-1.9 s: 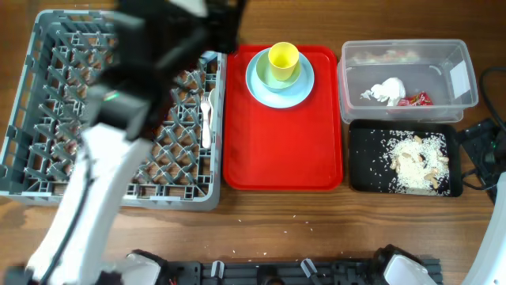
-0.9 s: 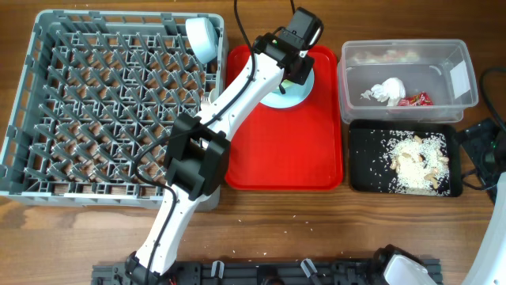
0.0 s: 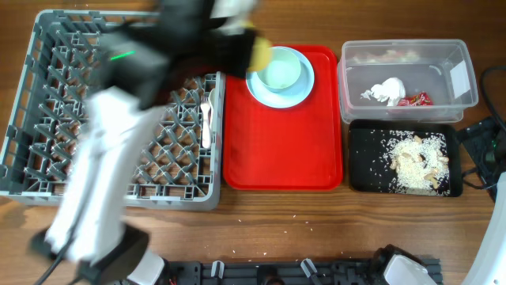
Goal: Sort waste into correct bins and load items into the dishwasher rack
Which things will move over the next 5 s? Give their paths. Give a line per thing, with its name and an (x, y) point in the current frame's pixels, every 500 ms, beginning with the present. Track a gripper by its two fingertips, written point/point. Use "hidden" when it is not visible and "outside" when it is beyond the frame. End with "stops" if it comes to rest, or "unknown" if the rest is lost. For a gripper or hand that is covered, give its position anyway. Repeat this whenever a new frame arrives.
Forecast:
yellow cup: (256, 52) (209, 81) (179, 100) (174, 104) hidden hidden hidden hidden (174, 104) stops
light green bowl: (278, 69) (278, 69) (278, 69) (278, 69) (258, 81) (225, 101) (192, 120) (175, 134) (169, 142) (158, 147) hidden
light blue plate: (280, 78) (280, 78) (280, 78) (280, 78) (279, 79) (278, 81) (276, 84) (276, 85) stops
left gripper: (251, 33)/(250, 65) (196, 71)/(193, 82) (159, 73)/(149, 96) (256, 62)/(250, 85) (287, 70)/(283, 89) (250, 91)/(247, 107) (214, 112)/(212, 126) (184, 121)/(182, 131) (161, 119)/(156, 125) (154, 102)/(143, 116) (247, 99)/(249, 120)

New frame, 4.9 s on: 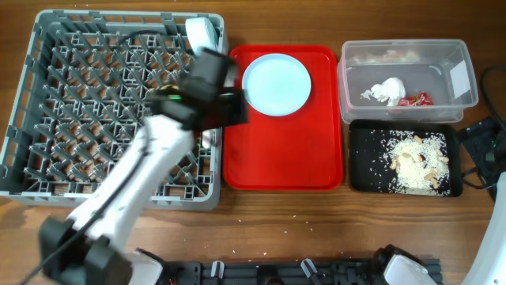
light blue plate: (276, 85) (273, 103) (271, 111) (270, 110) (231, 51) (199, 61) (198, 77) (206, 84) (212, 83) stops
left gripper: (242, 93)/(245, 117) (268, 120)/(265, 132) (295, 119)/(290, 131) (299, 120)/(294, 129) (251, 60)/(245, 76) (203, 42)/(200, 50) (199, 48)/(196, 54) (197, 37)/(203, 47) (180, 13)/(202, 32) (163, 18)/(184, 40) (146, 24)/(167, 47)
right gripper: (459, 135)/(489, 120) (459, 135)/(489, 120) (459, 135)/(489, 120) (459, 135)/(489, 120) (459, 135)/(489, 120) (459, 135)/(489, 120) (459, 135)/(489, 120) (459, 135)/(489, 120) (455, 133)/(488, 120) (445, 128)/(488, 120) (436, 123)/(488, 120)

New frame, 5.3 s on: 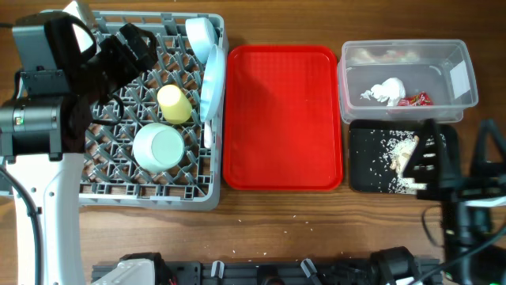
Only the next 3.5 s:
left gripper: (136, 27)/(156, 52) (136, 27)/(156, 52) (133, 61)/(157, 80) (124, 146)/(159, 148) (122, 186)/(162, 179) (130, 159)/(165, 152) (128, 152)/(168, 148) (124, 150)/(171, 150)
right gripper: (430, 120)/(488, 120) (379, 139)/(430, 134) (348, 150)/(395, 142) stops

